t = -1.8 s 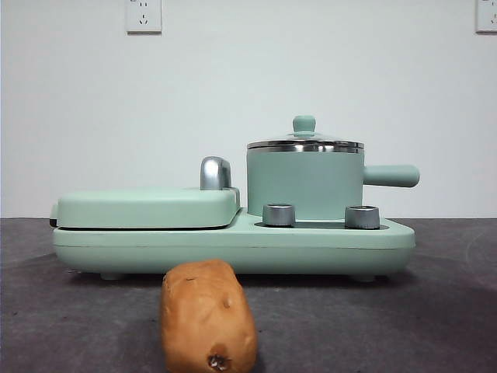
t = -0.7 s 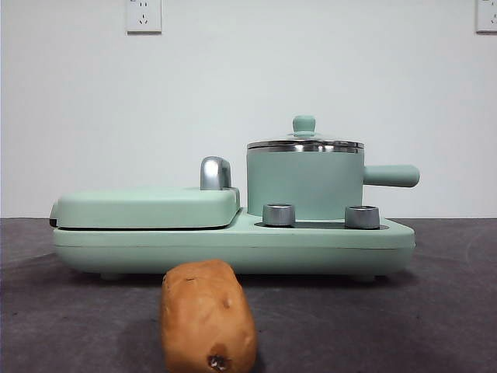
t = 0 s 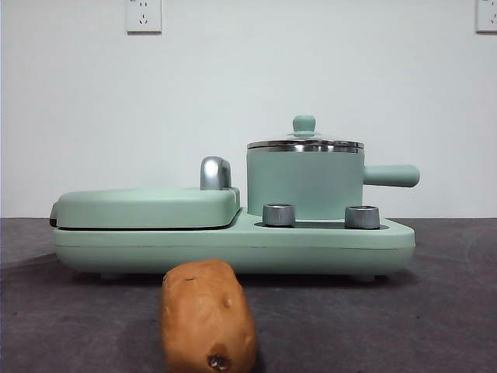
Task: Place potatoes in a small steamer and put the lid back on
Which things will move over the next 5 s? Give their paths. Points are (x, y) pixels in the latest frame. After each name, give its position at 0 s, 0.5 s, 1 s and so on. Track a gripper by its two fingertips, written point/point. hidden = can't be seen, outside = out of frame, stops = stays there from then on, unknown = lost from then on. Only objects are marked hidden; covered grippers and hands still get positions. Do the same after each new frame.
glass lid with green knob: (305, 138) (305, 138) (305, 138) (305, 138) (305, 138) (305, 138) (305, 138) (305, 138) (306, 134) (253, 58) (188, 11)
left gripper: outside outside (92, 34)/(128, 0) (148, 53)/(191, 0) (235, 68)/(287, 23) (264, 104)/(318, 78) (285, 128)/(333, 116) (291, 130)/(323, 123) (294, 124)/(316, 120) (242, 44)/(264, 39) outside

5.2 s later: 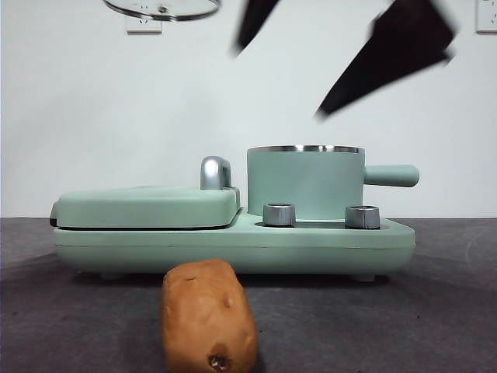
glass lid with green knob: (162, 0) (126, 0) (121, 1) (121, 1) (121, 1) (121, 1) (121, 1) (121, 1) (121, 1) (121, 1) (127, 7)
orange-brown potato: (207, 319) (207, 319) (206, 318) (212, 277) (186, 146) (261, 68) (313, 107) (308, 149) hidden hidden hidden
right gripper: (236, 52)/(319, 116) (126, 252)/(250, 269) (125, 361)/(244, 356) (154, 312)/(241, 303) (145, 172)/(216, 165) (235, 82)/(281, 82) (292, 118)/(327, 120) (287, 158)/(320, 160) (285, 166)/(319, 170) (281, 163)/(321, 168) (299, 99)/(348, 109)

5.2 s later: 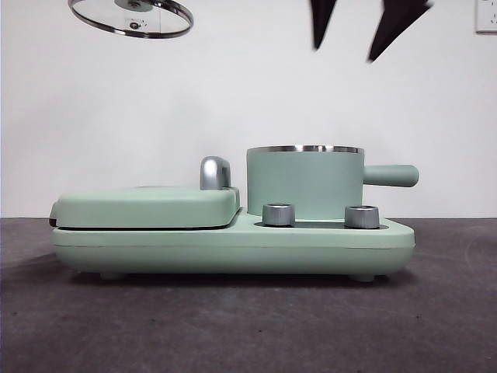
glass lid with green knob: (131, 12) (153, 8) (193, 1) (241, 12) (285, 63) (303, 115) (302, 131) (307, 132) (306, 134) stops
left gripper: outside outside outside outside (291, 79)/(315, 75) (293, 102)/(316, 99) (293, 122)/(314, 119) (296, 124)/(318, 120) (296, 125)/(318, 122) (294, 128)/(318, 123) (277, 113)/(314, 104)

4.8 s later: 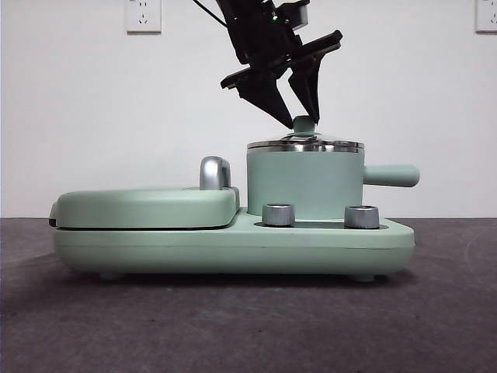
left gripper: (292, 129)/(318, 124) (259, 94)/(309, 80) outside outside outside outside outside outside outside outside outside

